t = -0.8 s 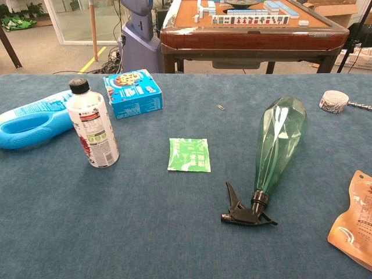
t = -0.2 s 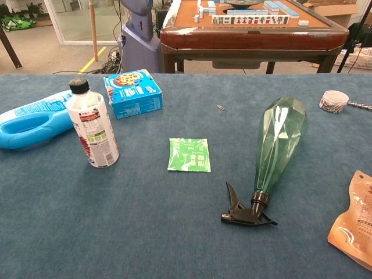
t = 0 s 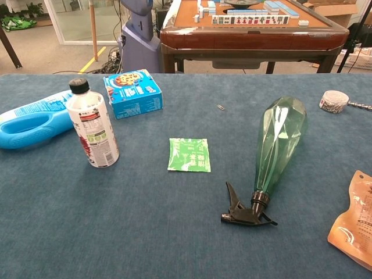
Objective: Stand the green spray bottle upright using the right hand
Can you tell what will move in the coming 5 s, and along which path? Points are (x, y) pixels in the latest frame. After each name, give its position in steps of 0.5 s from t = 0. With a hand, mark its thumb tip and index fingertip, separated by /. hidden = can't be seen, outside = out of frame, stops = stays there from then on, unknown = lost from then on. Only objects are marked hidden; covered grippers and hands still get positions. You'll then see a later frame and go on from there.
green spray bottle: (274, 158) (274, 158) (274, 158) (274, 158) (274, 158) (273, 158) (266, 140) (263, 101) (256, 82) (249, 86) (253, 92)
right robot hand: outside (369, 153)/(335, 126) (316, 169)/(282, 146) (281, 180)/(248, 160) (279, 185)/(245, 165) (277, 188)/(248, 173) (264, 166)/(243, 150) (261, 106)/(250, 87) (264, 58)/(256, 46) (261, 55)/(254, 47) (264, 64)/(252, 54)

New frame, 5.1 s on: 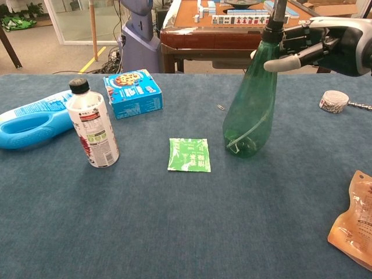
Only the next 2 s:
right robot hand: (265, 66)/(252, 56) (274, 73)/(260, 52) (298, 76)/(283, 50) outside outside

